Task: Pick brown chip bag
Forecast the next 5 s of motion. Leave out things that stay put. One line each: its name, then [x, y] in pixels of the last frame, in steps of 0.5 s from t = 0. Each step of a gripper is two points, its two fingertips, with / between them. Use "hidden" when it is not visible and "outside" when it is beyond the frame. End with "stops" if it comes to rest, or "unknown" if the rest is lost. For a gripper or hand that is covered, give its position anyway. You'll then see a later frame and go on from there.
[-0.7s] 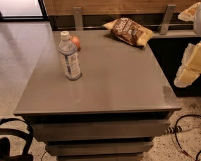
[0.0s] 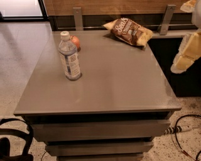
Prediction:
robot gripper: [174, 71]/[182, 8] [172, 52]/[179, 2] [166, 45]/[175, 2] [158, 45]/[170, 4] [151, 44]/[165, 7] [142, 43]/[157, 11] [137, 43]/[152, 15] [133, 43]/[147, 19] [130, 44]/[144, 21] [128, 44]/[141, 24] [126, 43]/[138, 26]

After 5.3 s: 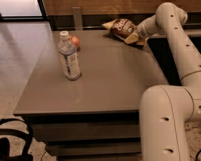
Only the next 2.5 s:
brown chip bag: [128, 32] [128, 31] [127, 30] [125, 28] [124, 21] [124, 17]
robot gripper: [126, 42]/[136, 27] [127, 39]/[133, 31] [128, 36]/[132, 31] [128, 32]/[131, 28] [128, 26]/[132, 21] [128, 22]/[132, 17]

